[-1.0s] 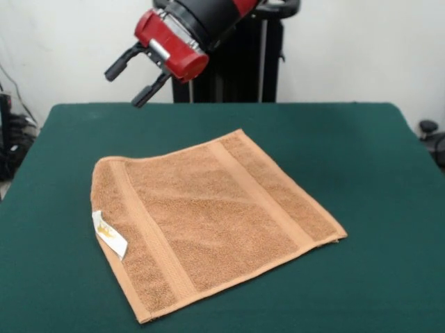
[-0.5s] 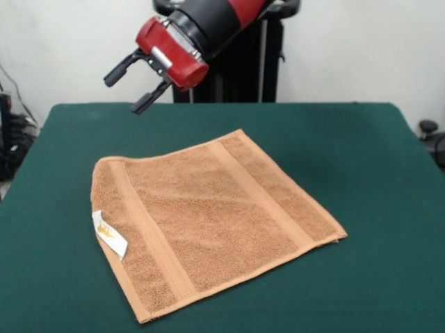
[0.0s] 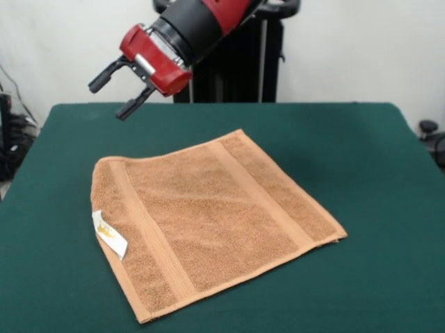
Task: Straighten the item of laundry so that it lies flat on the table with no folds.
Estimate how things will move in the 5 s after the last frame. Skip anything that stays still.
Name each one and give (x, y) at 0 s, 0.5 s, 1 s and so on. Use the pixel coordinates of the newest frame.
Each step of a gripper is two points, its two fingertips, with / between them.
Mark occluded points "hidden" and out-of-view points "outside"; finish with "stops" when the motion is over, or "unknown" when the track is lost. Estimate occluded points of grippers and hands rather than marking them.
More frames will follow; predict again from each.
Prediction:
gripper: (114, 111)/(95, 91) (109, 127)/(90, 108) (119, 152)/(100, 136) (118, 164)/(100, 148) (118, 167)/(101, 152) (117, 169)/(99, 154) (106, 172)/(90, 158) (110, 166)/(94, 153) (108, 145)/(93, 131) (104, 138)/(89, 123) (105, 142)/(89, 128)

